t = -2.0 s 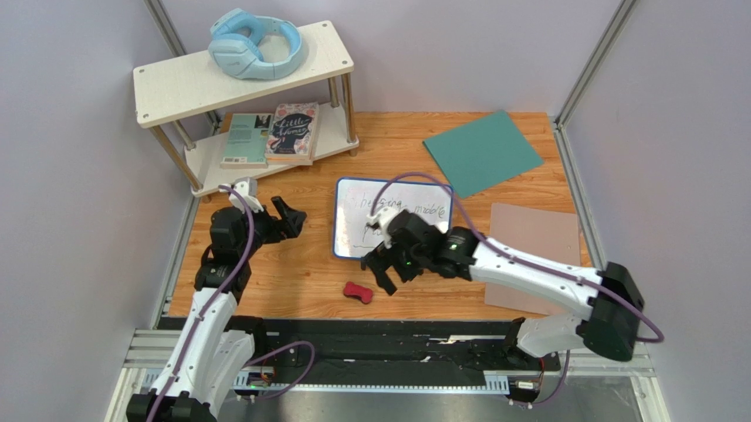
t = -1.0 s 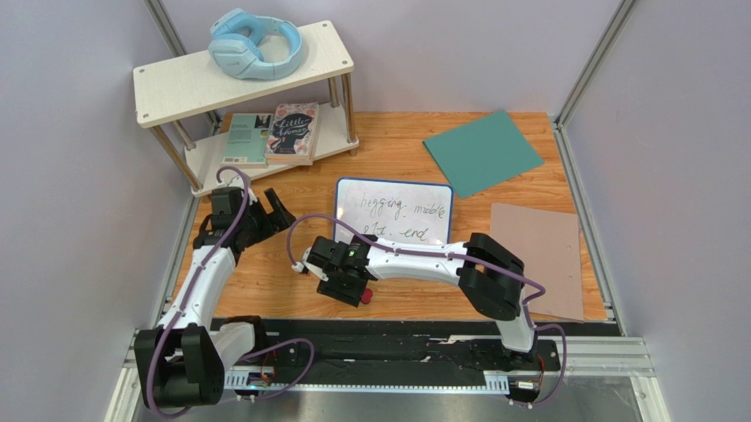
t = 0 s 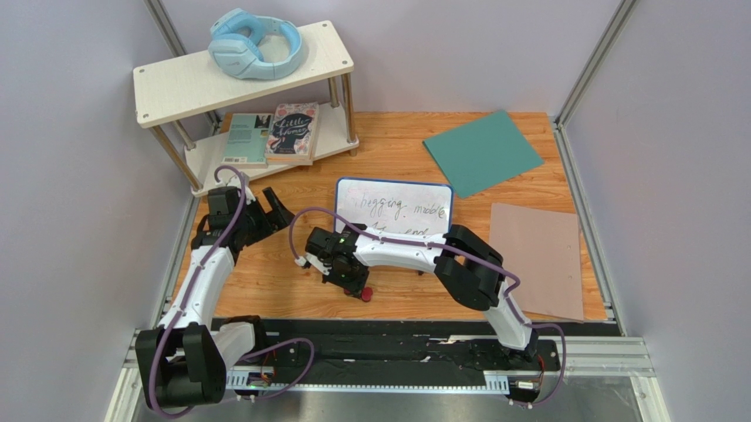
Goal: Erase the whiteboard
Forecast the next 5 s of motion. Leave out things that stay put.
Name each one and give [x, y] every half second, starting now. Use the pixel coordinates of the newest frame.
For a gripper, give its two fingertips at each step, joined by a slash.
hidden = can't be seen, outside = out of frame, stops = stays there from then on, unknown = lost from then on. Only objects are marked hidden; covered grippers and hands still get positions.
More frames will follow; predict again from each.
red eraser: [358, 292] [369, 250] [401, 210] [404, 207] hidden hidden hidden hidden hidden hidden hidden
robot's left gripper: [268, 230]/[293, 216] [275, 221]/[298, 209] [314, 189]/[329, 185] [341, 189]/[353, 188] [354, 188]/[356, 188] [357, 191]/[357, 191] [355, 193]/[355, 193] stops
robot's right gripper: [359, 293]/[359, 292] [364, 260]/[365, 257] [401, 215]/[403, 214] [404, 208]/[406, 207] [420, 210]/[422, 209] [421, 209]/[423, 208] [370, 212]/[373, 211] [356, 210]/[359, 208] [400, 189]/[403, 188] [371, 207]/[374, 205] [358, 208]/[360, 206]

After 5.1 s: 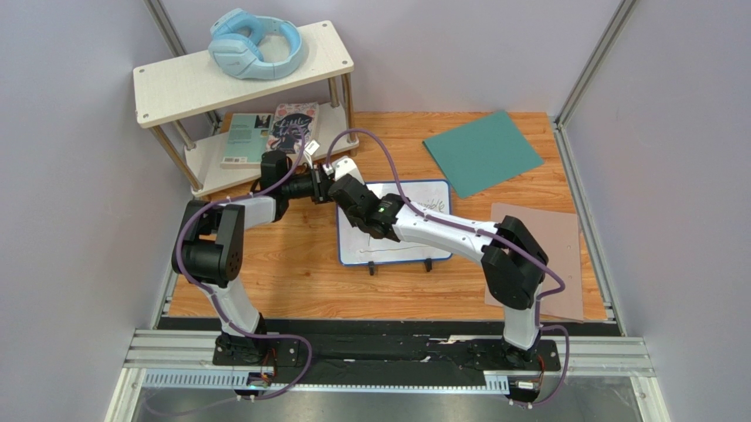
robot's right gripper: [359, 208]/[362, 206] [405, 200]/[408, 199] [447, 197]/[450, 198] [446, 205]/[449, 205] [413, 232]/[416, 231] [372, 244]/[374, 242] [353, 254]/[356, 251] [370, 241]/[373, 239] [413, 228]/[417, 227] [447, 224]/[451, 224] [448, 221]/[452, 220]

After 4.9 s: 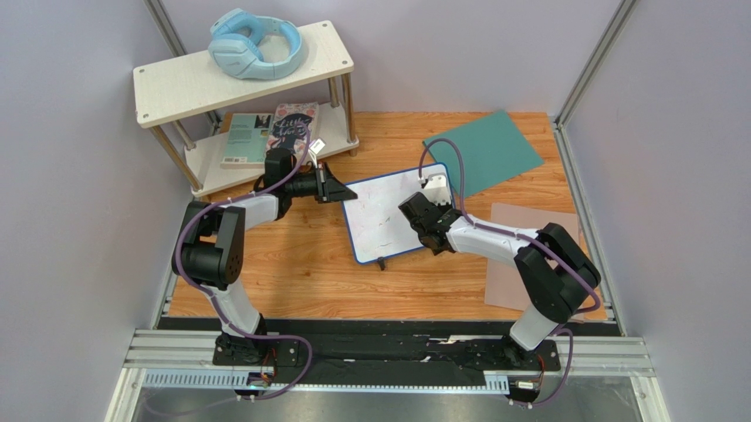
robot's right gripper: [449, 222]/[452, 221] [432, 216]/[435, 215] [390, 214]/[393, 213] [361, 221]/[364, 219] [364, 225]/[367, 223] [377, 238]/[380, 236] [407, 232]/[411, 231] [395, 236]/[399, 234] [367, 240]/[369, 238] [356, 213]/[359, 211] [368, 185]/[372, 183]

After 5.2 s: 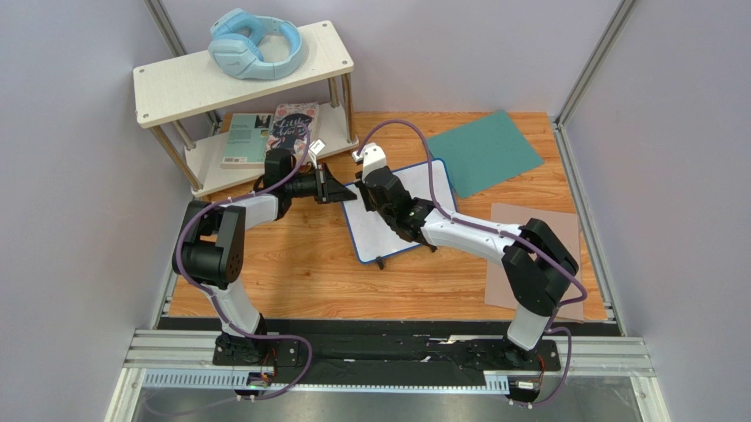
robot's left gripper: [355, 196]/[355, 196] [355, 196]/[355, 196] [355, 196]/[355, 196] [355, 196]/[355, 196] [355, 196]/[355, 196] [355, 196]/[355, 196] [355, 197]/[355, 197] [352, 201]/[352, 201] [344, 204]/[348, 205] [330, 203]/[340, 204] [321, 200]/[333, 201]
robot's right gripper: [364, 187]/[367, 186] [358, 206]/[362, 204] [365, 196]/[368, 194] [363, 187]/[367, 186] [367, 206]/[371, 205] [420, 204]/[424, 204] [436, 235]/[440, 235] [432, 256]/[436, 256] [421, 271]/[449, 269] [426, 261]/[454, 259] [418, 253]/[435, 250]

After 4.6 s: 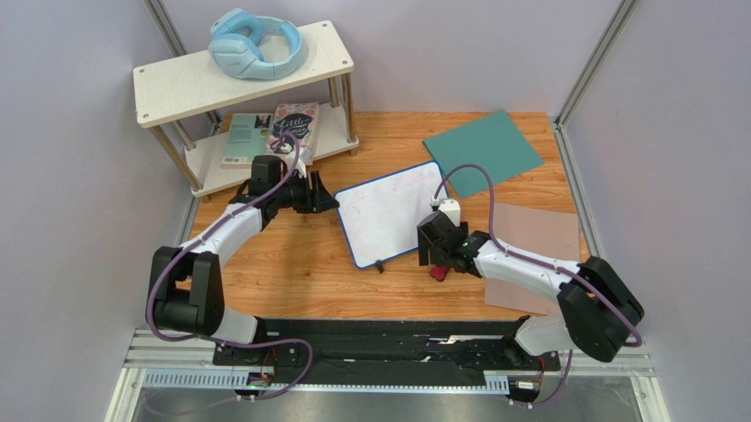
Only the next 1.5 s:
robot's left gripper: [328, 203]/[339, 204] [320, 200]/[332, 201] [312, 202]/[329, 203] [300, 191]/[326, 196]
robot's right gripper: [425, 256]/[451, 253] [417, 254]/[433, 250] [403, 271]/[423, 263] [411, 245]/[444, 236]

